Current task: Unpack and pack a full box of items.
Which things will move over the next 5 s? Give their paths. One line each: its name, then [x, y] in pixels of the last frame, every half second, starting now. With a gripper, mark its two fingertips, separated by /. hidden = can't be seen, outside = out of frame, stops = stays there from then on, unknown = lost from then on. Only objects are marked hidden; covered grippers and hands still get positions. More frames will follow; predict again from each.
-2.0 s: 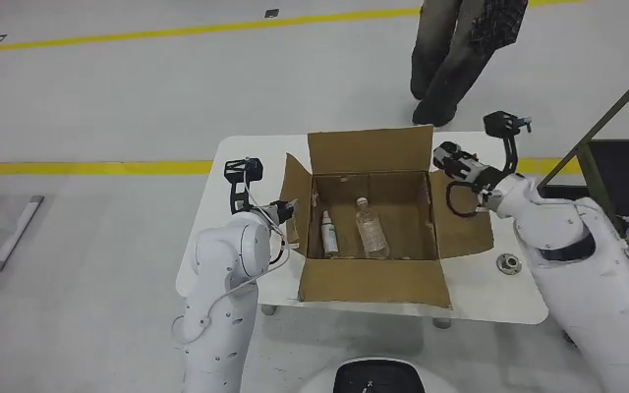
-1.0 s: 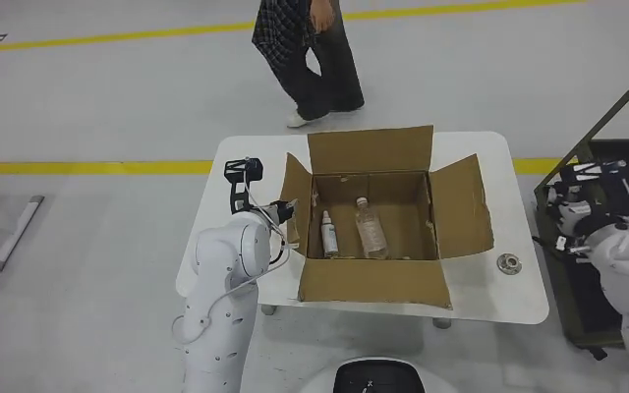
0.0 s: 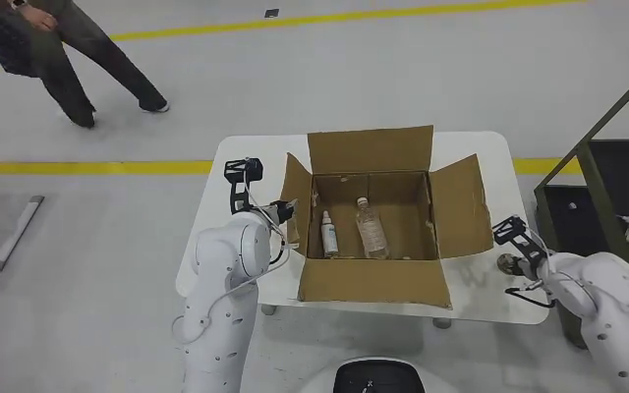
round metal flange: [508, 263] [508, 264] [507, 264] [503, 265] [500, 265] [499, 265] [498, 264] [503, 248] [512, 222] [468, 197] [433, 213]
robot's right gripper: [507, 261]/[526, 250] [500, 264]/[520, 252] [499, 266]/[519, 255] [499, 265]/[524, 251] [493, 274]/[545, 245] [489, 272]/[521, 253] [491, 268]/[510, 256] [495, 265]/[502, 261] [509, 230]/[517, 228] [467, 197]/[471, 193] [391, 223]/[398, 217]

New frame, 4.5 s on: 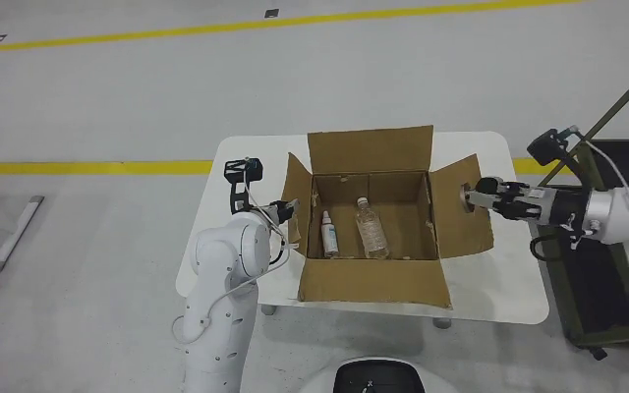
round metal flange: [468, 197] [433, 213] [398, 228] [377, 238] stops
robot's left gripper: [243, 209]/[301, 204] [243, 209]/[301, 204] [243, 209]/[301, 204] [243, 209]/[301, 204] [243, 209]/[301, 204] [243, 209]/[301, 204] [236, 200]/[296, 193] [256, 209]/[272, 207] [313, 204]/[314, 204] [335, 219]/[336, 219] [332, 217]/[333, 218]
robot's right gripper: [467, 197]/[471, 193] [391, 223]/[398, 217] [378, 232]/[396, 218] [405, 179]/[440, 156] [504, 180]/[508, 185] [435, 204]/[435, 204] [403, 221]/[403, 221] [421, 197]/[421, 197] [456, 137]/[456, 137] [428, 127]/[428, 127] [442, 109]/[442, 109]

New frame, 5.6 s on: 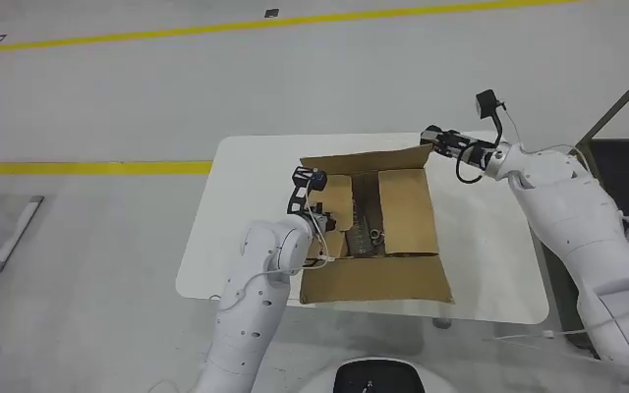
robot's left gripper: [318, 212]/[335, 216] [284, 209]/[337, 222] [254, 231]/[309, 242] [232, 263]/[284, 279] [257, 249]/[305, 280] [260, 227]/[310, 253] [267, 219]/[318, 241] [262, 219]/[314, 232] [239, 219]/[293, 217] [249, 226]/[300, 232] [264, 228]/[311, 240]
robot's right gripper: [419, 134]/[419, 134] [414, 165]/[414, 165] [402, 186]/[402, 186] [401, 185]/[402, 185] [400, 185]/[400, 185] [397, 186]/[397, 186] [396, 176]/[396, 176] [373, 197]/[374, 197] [368, 200]/[368, 199] [372, 195]/[373, 195] [372, 201]/[372, 201]

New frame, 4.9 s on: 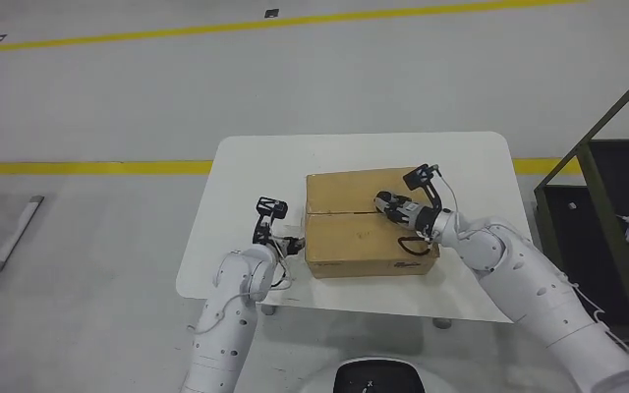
robot's left gripper: [262, 230]/[309, 242] [269, 216]/[316, 226] [260, 206]/[308, 209] [263, 182]/[315, 191] [296, 158]/[348, 183] [352, 151]/[399, 191] [394, 152]/[438, 200] [318, 151]/[374, 176] [271, 182]/[329, 191] stops
robot's right gripper: [372, 200]/[373, 200] [369, 202]/[369, 202] [367, 202]/[367, 202] [367, 202]/[367, 202] [394, 173]/[394, 173] [464, 150]/[464, 150] [484, 159]/[486, 161] [461, 169]/[459, 176] [452, 181]/[457, 188] [415, 203]/[431, 215] [400, 190]/[413, 207]

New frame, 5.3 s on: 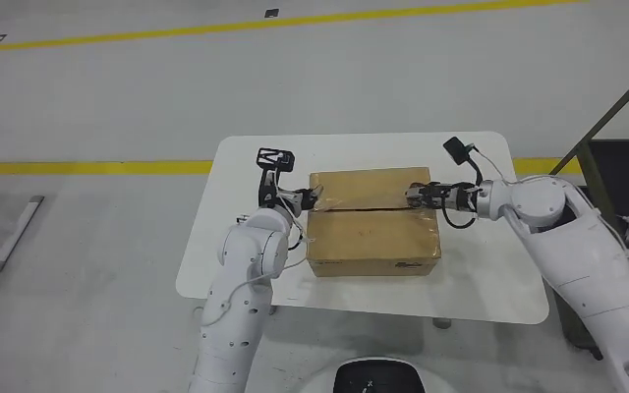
robot's left gripper: [270, 181]/[326, 190] [290, 182]/[335, 193] [330, 196]/[330, 197] [336, 206]/[337, 206] [351, 203]/[356, 206] [384, 209]/[389, 213] [393, 192]/[417, 216] [336, 175]/[390, 200] [250, 206]/[308, 206] [255, 204]/[314, 207] [261, 193]/[321, 201]
robot's right gripper: [403, 193]/[404, 194] [409, 197]/[409, 197] [410, 204]/[410, 204] [407, 204]/[416, 202] [456, 169]/[469, 172] [491, 173]/[496, 176] [499, 181]/[503, 184] [480, 174]/[480, 174] [399, 209]/[399, 208] [408, 193]/[408, 193] [457, 164]/[457, 164]

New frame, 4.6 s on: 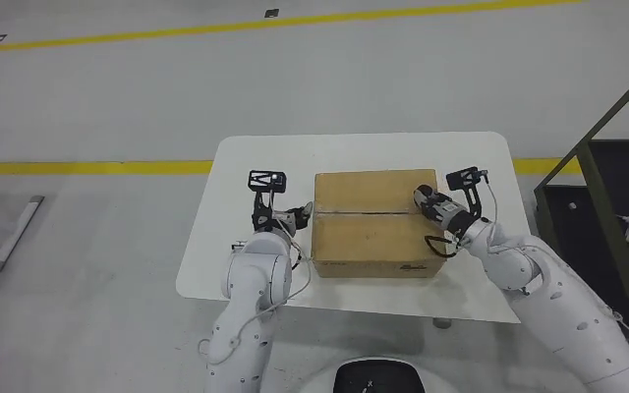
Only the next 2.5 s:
robot's left gripper: [257, 202]/[316, 207] [263, 190]/[321, 198] [260, 184]/[323, 194] [258, 193]/[321, 199] [263, 195]/[324, 204] [276, 196]/[339, 218]
robot's right gripper: [412, 191]/[413, 191] [470, 170]/[471, 170] [450, 185]/[450, 185] [496, 183]/[497, 182] [510, 192]/[510, 192] [528, 212]/[528, 212]

